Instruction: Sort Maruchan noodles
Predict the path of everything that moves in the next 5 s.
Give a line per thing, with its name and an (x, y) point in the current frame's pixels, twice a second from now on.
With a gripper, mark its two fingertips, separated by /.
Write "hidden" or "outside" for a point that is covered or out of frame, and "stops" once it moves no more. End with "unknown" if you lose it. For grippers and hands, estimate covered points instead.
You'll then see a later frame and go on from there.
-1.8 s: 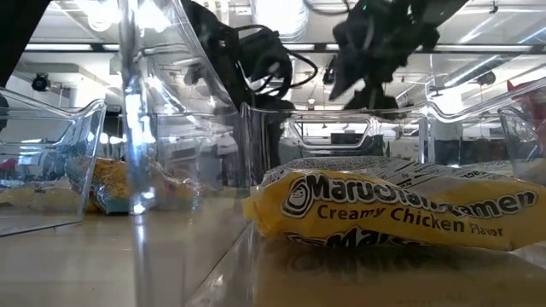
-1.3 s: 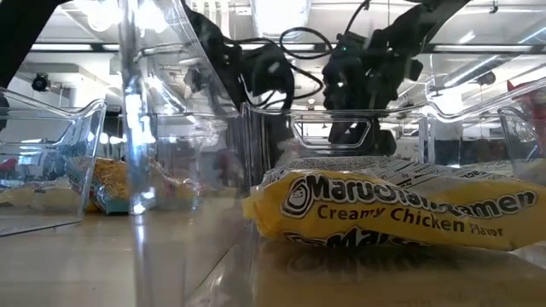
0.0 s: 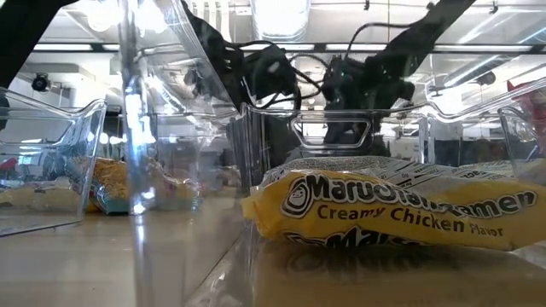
yellow and blue beef ramen packet: (292, 172) (292, 172) (292, 172) (290, 171) (289, 170) (288, 169) (286, 165) (284, 158) (279, 142) (279, 132) (280, 124)
left gripper: (273, 172)/(288, 169) (275, 172)/(288, 169) (275, 172)/(288, 169) (258, 164)/(272, 152) (241, 155)/(255, 136) (224, 147)/(239, 119) (238, 149)/(256, 128) (239, 150)/(258, 135) (235, 146)/(255, 126) (237, 139)/(255, 118) (239, 132)/(257, 112)
right gripper: (316, 169)/(343, 172) (307, 172)/(333, 176) (304, 174)/(322, 177) (304, 174)/(321, 177) (304, 174)/(320, 177) (304, 174)/(319, 177) (304, 171)/(315, 175) (303, 164)/(312, 169) (297, 144)/(305, 151) (300, 132)/(309, 140) (305, 124)/(318, 133)

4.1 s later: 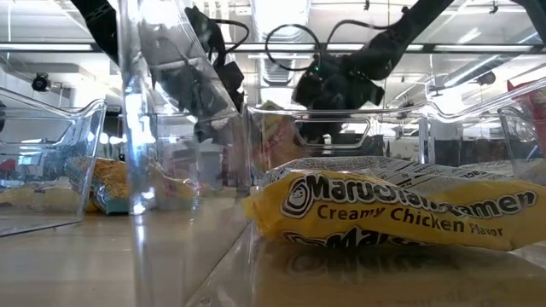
yellow and blue beef ramen packet: (278, 138) (279, 130) (280, 122) (284, 99) (240, 19) (138, 27) (26, 60) (31, 56) (32, 90) (34, 123) (36, 157)
left gripper: (235, 145)/(254, 124) (237, 138)/(256, 117) (240, 131)/(257, 110) (247, 111)/(264, 97) (197, 28)/(220, 19) (109, 20)/(133, 8) (17, 34)/(38, 17) (17, 13)/(47, 4) (17, 41)/(50, 28) (17, 70)/(53, 51) (17, 98)/(56, 75)
right gripper: (295, 139)/(303, 147) (301, 131)/(311, 139) (306, 123)/(319, 131) (322, 91)/(332, 90) (360, 54)/(373, 51) (394, 54)/(409, 53) (427, 65)/(444, 65) (399, 61)/(416, 61) (390, 64)/(406, 67) (381, 67)/(395, 72) (372, 70)/(384, 77)

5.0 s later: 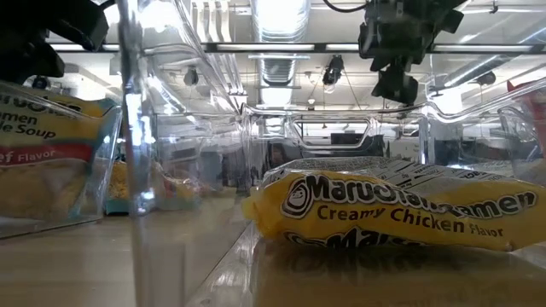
yellow and blue beef ramen packet: (133, 185) (133, 185) (133, 185) (136, 186) (143, 188) (156, 189) (194, 189) (215, 189) (219, 188) (224, 187) (231, 185)
left gripper: (17, 98)/(56, 75) (38, 87)/(68, 70) (59, 76)/(80, 65) (81, 89)/(96, 83) (103, 137)/(119, 134) (128, 175)/(144, 174) (163, 175)/(181, 172) (187, 167)/(206, 160) (187, 166)/(203, 158) (189, 169)/(205, 163) (199, 172)/(220, 168)
right gripper: (372, 70)/(384, 77) (372, 76)/(383, 83) (372, 81)/(383, 89) (367, 85)/(376, 95) (354, 85)/(359, 102) (342, 86)/(346, 109) (332, 91)/(342, 110) (303, 103)/(310, 129) (273, 129)/(287, 159) (263, 144)/(283, 172) (261, 146)/(278, 174)

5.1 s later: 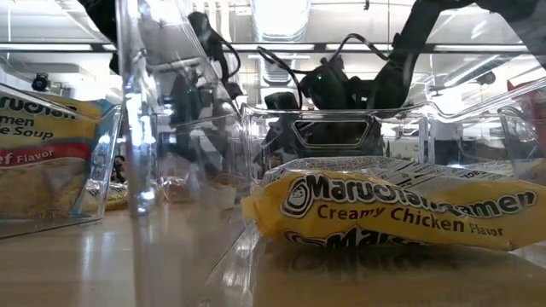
yellow and blue beef ramen packet: (232, 185) (235, 182) (236, 182) (238, 182) (240, 180) (245, 178) (254, 178) (259, 176) stops
left gripper: (200, 172)/(224, 169) (196, 162)/(217, 153) (198, 162)/(227, 155) (198, 167)/(225, 161) (207, 173)/(232, 167) (213, 178)/(237, 171) (213, 180)/(235, 174) stops
right gripper: (260, 147)/(277, 175) (260, 153)/(275, 175) (266, 159)/(276, 176) (269, 163)/(278, 177) (269, 166)/(278, 177) (271, 168)/(280, 178) (282, 171)/(291, 180) (287, 172)/(297, 181) (289, 172)/(300, 181) (291, 172)/(302, 181) (296, 172)/(310, 181)

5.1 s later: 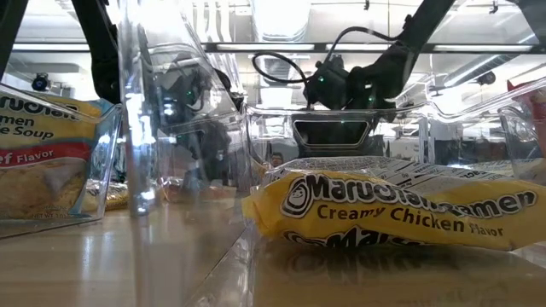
yellow and blue beef ramen packet: (260, 176) (257, 168) (255, 160) (240, 145) (176, 104) (112, 63) (57, 32) (37, 41) (33, 49) (28, 83) (3, 157)
left gripper: (217, 182)/(235, 177) (218, 172)/(236, 165) (219, 161)/(237, 153) (209, 142)/(226, 134) (151, 91)/(171, 86) (93, 40)/(116, 38) (40, 1)/(66, 0) (11, 5)/(37, 0) (5, 8)/(30, 0) (0, 32)/(22, 15) (2, 72)/(16, 58)
right gripper: (297, 172)/(312, 181) (309, 171)/(327, 178) (321, 170)/(343, 175) (332, 169)/(356, 172) (339, 168)/(363, 171) (346, 168)/(370, 170) (352, 167)/(375, 169) stops

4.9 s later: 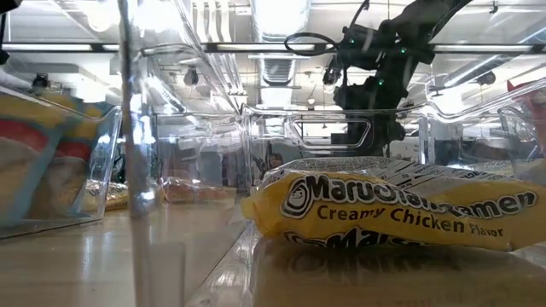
yellow ramen packet: (113, 196) (113, 196) (113, 196) (113, 196) (113, 196) (113, 196) (136, 196) (174, 196) (196, 195) (198, 195) (227, 194)
left gripper: (0, 72)/(7, 58) (9, 70)/(54, 59) (45, 74)/(108, 64) (156, 107)/(177, 90) (115, 139)/(142, 131) (80, 167)/(105, 164) (105, 181)/(125, 181) (152, 185)/(169, 187) (167, 165)/(181, 169) (160, 186)/(182, 185) (189, 189)/(210, 184)

